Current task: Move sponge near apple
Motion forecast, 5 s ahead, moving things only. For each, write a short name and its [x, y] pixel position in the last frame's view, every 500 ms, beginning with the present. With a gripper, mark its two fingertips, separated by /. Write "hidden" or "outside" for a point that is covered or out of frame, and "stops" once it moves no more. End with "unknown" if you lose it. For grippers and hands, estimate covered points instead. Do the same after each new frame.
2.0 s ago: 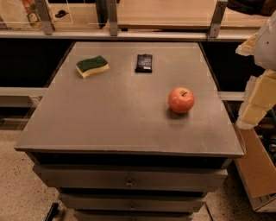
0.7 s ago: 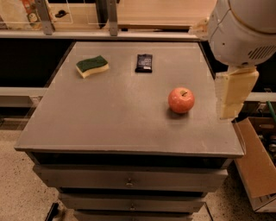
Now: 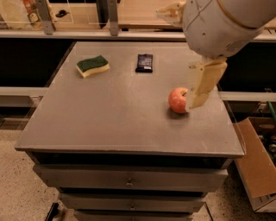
robot gripper: [191, 108]/[157, 13] [175, 105]/[141, 5] [157, 103]/[125, 8] [137, 101]/[108, 16] [117, 100]/[91, 24] [112, 91]/[89, 22] [108, 82]/[88, 17] [103, 79]/[80, 18] [103, 76]/[80, 15] [104, 69]/[81, 10] [104, 67]/[80, 13]

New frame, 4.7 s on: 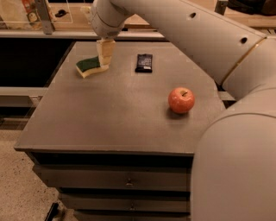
green and yellow sponge: [92, 66] [92, 66] [92, 66] [92, 66] [92, 66] [92, 66] [92, 66] [92, 66] [88, 64] [88, 63] [94, 58]
robot gripper: [104, 66]/[82, 9] [104, 67]/[79, 15] [104, 67]/[76, 21] [103, 68]/[73, 27] [101, 71]/[72, 32] [102, 74]/[73, 38] [103, 76]/[75, 43] [103, 77]/[79, 51] [93, 68]/[84, 58] [93, 66]/[84, 58] [98, 61]/[90, 54]

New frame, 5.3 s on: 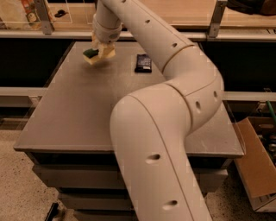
green and yellow sponge: [99, 54] [109, 51] [118, 56] [126, 57] [135, 59] [144, 62] [152, 70] [158, 77] [160, 80] [157, 81] [157, 86]
robot gripper: [103, 57]/[95, 49] [113, 54]/[106, 45] [123, 61]/[116, 50] [132, 62]/[125, 51] [141, 63]/[134, 52] [150, 67]/[142, 56] [159, 75]/[151, 63] [165, 81]/[156, 70] [167, 84]/[158, 73] [165, 85]/[155, 73] [168, 90]/[154, 73]

